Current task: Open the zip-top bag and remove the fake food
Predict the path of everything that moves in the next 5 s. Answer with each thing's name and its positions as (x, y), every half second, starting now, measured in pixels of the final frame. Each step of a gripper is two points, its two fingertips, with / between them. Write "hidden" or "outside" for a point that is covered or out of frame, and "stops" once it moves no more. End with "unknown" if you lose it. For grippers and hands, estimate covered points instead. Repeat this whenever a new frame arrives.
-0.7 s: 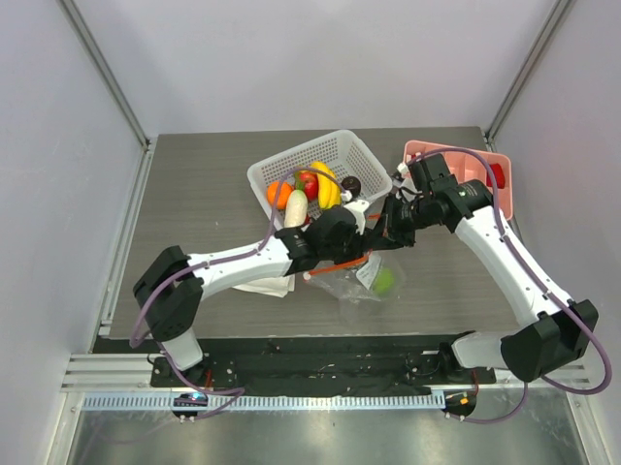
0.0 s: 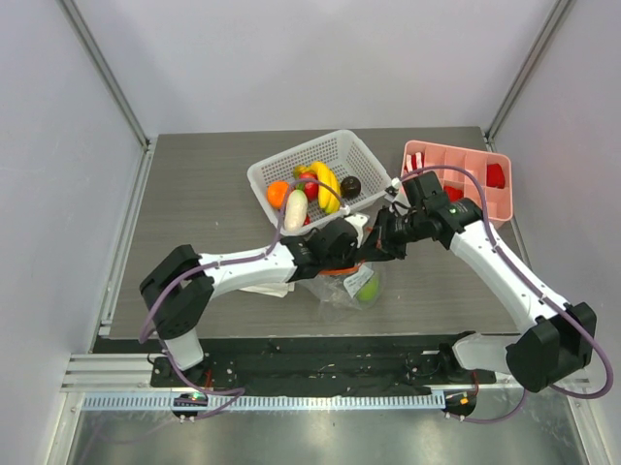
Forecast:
clear zip-top bag with orange zipper: (343, 284) (354, 290) (352, 286) (346, 291) (353, 298) (344, 278) (347, 285) (351, 291) (357, 301) (356, 302) (350, 277)
green fake fruit: (366, 289) (376, 293) (371, 290) (366, 297) (368, 307) (360, 277) (366, 289) (369, 295) hidden hidden (357, 272)
robot's left gripper: (350, 271)/(368, 279) (364, 278)/(384, 287) (357, 272)/(377, 280) (348, 273)/(369, 280) (361, 290)/(381, 299) (340, 260)/(360, 264) (346, 275)/(366, 281) (357, 284)/(375, 290) (357, 295)/(376, 305) (355, 294)/(373, 304) (353, 270)/(371, 279)
robot's right gripper: (356, 259)/(356, 259) (362, 269)/(362, 269) (355, 260)/(356, 260) (352, 262)/(353, 262) (362, 280)/(363, 280) (342, 231)/(342, 231) (353, 262)/(353, 262) (355, 266)/(355, 266) (363, 277)/(363, 277) (367, 279)/(367, 280) (374, 267)/(374, 267)

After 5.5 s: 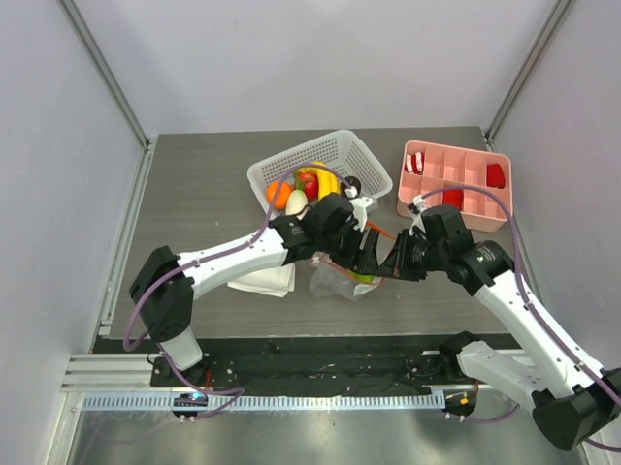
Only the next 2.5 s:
clear zip-top bag with orange zipper: (349, 267) (362, 244) (374, 240) (389, 253) (404, 259) (406, 261)
green fake fruit: (364, 272) (383, 229) (389, 204) (364, 174) (326, 173) (310, 178)
yellow fake bananas: (327, 186) (327, 186) (327, 186) (327, 186) (337, 179) (344, 172)
dark round fake fruit: (350, 187) hidden hidden (350, 187) (359, 185) (363, 192)
robot's left gripper: (360, 262)/(377, 270) (384, 224)/(393, 218) (399, 206)/(396, 196) (382, 185)/(388, 179) (313, 174)/(332, 170) (292, 181)/(323, 179)
robot's right gripper: (378, 272)/(379, 272) (389, 262)/(389, 262) (400, 258)/(401, 258) (410, 252)/(411, 252) (427, 255)/(428, 255) (412, 255)/(418, 256)

